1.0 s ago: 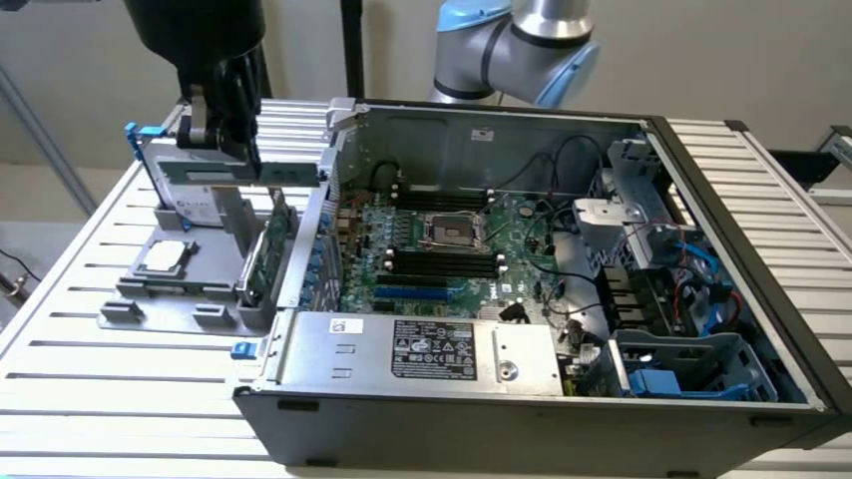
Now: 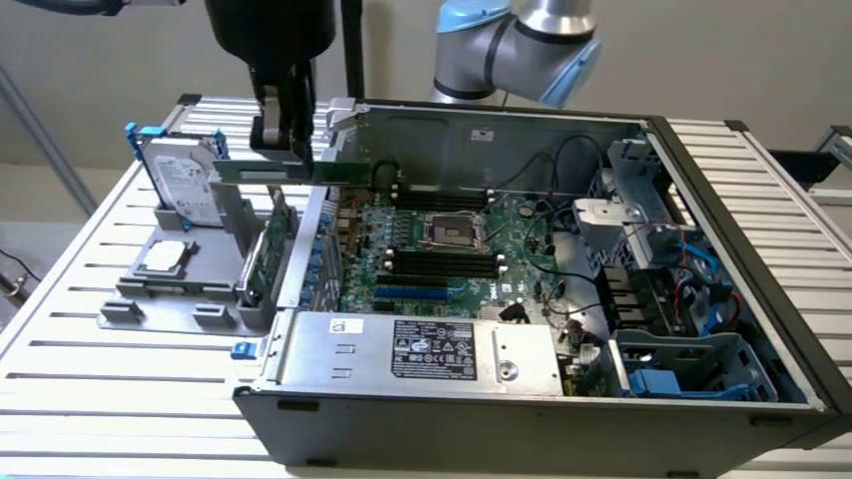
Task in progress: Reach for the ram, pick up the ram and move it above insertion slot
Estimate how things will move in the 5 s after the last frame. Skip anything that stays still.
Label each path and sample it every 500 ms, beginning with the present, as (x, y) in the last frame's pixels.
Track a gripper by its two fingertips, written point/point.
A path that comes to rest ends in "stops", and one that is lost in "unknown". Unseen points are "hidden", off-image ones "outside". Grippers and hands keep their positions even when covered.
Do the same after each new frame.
green RAM stick: (293, 173) (318, 173) (344, 173) (370, 174) (396, 176) (416, 177) (433, 177) (438, 175) (442, 172) stops
gripper: (307, 172)/(306, 175) (333, 173)/(333, 175) (359, 173)/(359, 176) (385, 174)/(385, 177) (410, 176)/(410, 179) (434, 179)/(435, 182) (446, 178)/(446, 180) (452, 175)/(452, 178) (455, 173)/(456, 175) stops

